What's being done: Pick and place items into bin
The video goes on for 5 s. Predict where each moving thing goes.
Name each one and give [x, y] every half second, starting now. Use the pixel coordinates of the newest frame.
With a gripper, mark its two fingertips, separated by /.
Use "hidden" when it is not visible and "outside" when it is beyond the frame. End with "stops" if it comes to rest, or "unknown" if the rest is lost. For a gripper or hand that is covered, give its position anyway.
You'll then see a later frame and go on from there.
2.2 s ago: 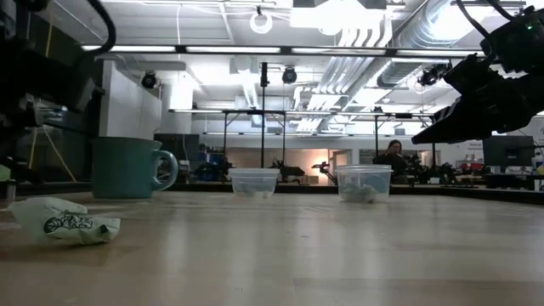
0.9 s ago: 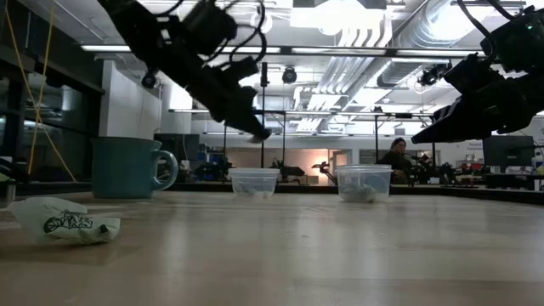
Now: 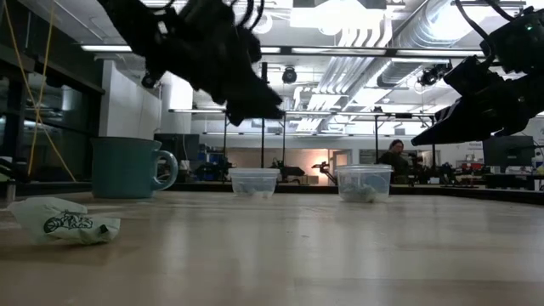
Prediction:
pale green tea bag: [63, 221] [63, 221] [63, 221] [63, 221] [63, 221] [121, 215] [210, 195] [262, 160] [252, 177] [246, 188] [246, 188]
robot's left gripper: [278, 116]/[277, 101] [217, 34]/outside [163, 15]/outside [110, 171]/[79, 113] [87, 227]/[67, 207] [69, 242]/[59, 239] [234, 185]/[234, 185] [258, 157]/[259, 157] [256, 155]/[259, 158] [239, 105]/[239, 91] outside

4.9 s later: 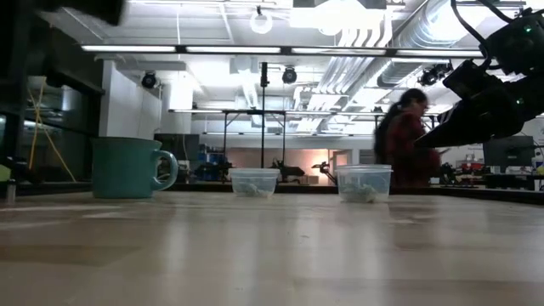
pale green tea bag: hidden hidden hidden hidden [133, 167] [268, 143] [257, 186] stops
robot's left gripper: [31, 105]/[24, 79] outside outside outside [145, 164]/[144, 164] [269, 143]/[269, 143] [260, 149]/[264, 149] [298, 80]/[298, 79] [249, 38]/[249, 35] [163, 56]/[161, 53] [141, 66]/[139, 63]
robot's right gripper: [414, 146]/[414, 146] [414, 145]/[413, 145] [414, 146]/[414, 146] [414, 146]/[414, 146] [414, 146]/[414, 146] [414, 146]/[414, 146] [414, 146]/[414, 146] [414, 146]/[414, 146] [414, 146]/[414, 146] [408, 128]/[407, 129] [416, 78]/[415, 79]

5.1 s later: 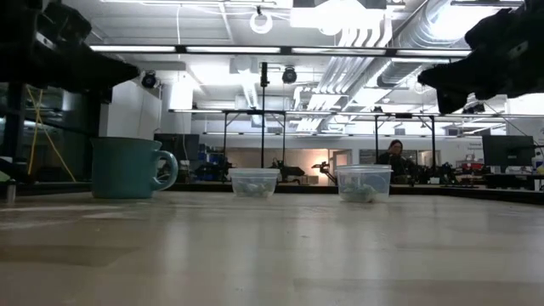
robot's right gripper: [421, 76]/[420, 77] [427, 67]/[426, 68] stops

